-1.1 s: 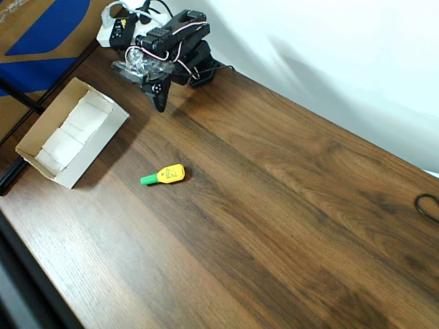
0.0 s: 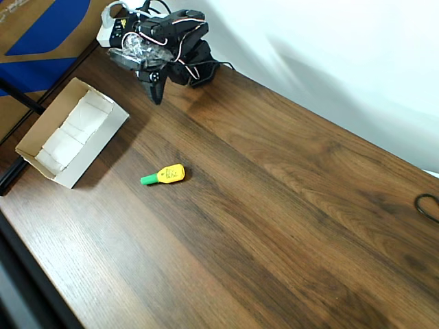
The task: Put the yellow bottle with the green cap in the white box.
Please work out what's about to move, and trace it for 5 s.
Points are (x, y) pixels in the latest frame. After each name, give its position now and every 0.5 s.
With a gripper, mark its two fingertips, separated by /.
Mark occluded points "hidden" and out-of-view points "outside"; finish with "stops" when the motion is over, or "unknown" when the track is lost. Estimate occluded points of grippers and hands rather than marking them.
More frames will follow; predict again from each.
gripper: (130, 110)/(130, 110) (128, 119)/(128, 119) (118, 133)/(119, 133) (135, 159)/(145, 160) (150, 166)/(165, 164) (133, 175)/(148, 175) (135, 189)/(149, 189) (137, 195)/(154, 196) (146, 190)/(164, 189) (152, 182)/(170, 179) (142, 199)/(161, 199)

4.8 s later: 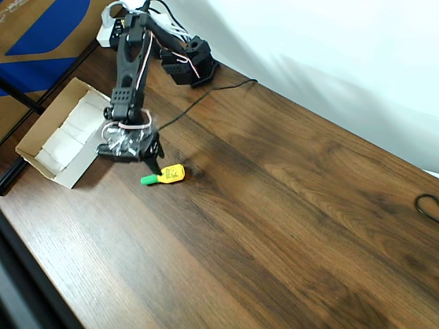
yellow bottle with green cap: (165, 175) (165, 175) (167, 173) (170, 167) (159, 157) (129, 137) (98, 122) (73, 112) (68, 113) (75, 124) (75, 124)
gripper: (143, 191)/(161, 190) (142, 204)/(162, 204) (146, 205)/(162, 204) (150, 202)/(156, 201) (137, 192)/(143, 192) (94, 159)/(100, 161) (47, 126)/(50, 130) (33, 109)/(34, 114) (27, 102)/(27, 109) (32, 107)/(32, 108) (72, 113)/(72, 113)

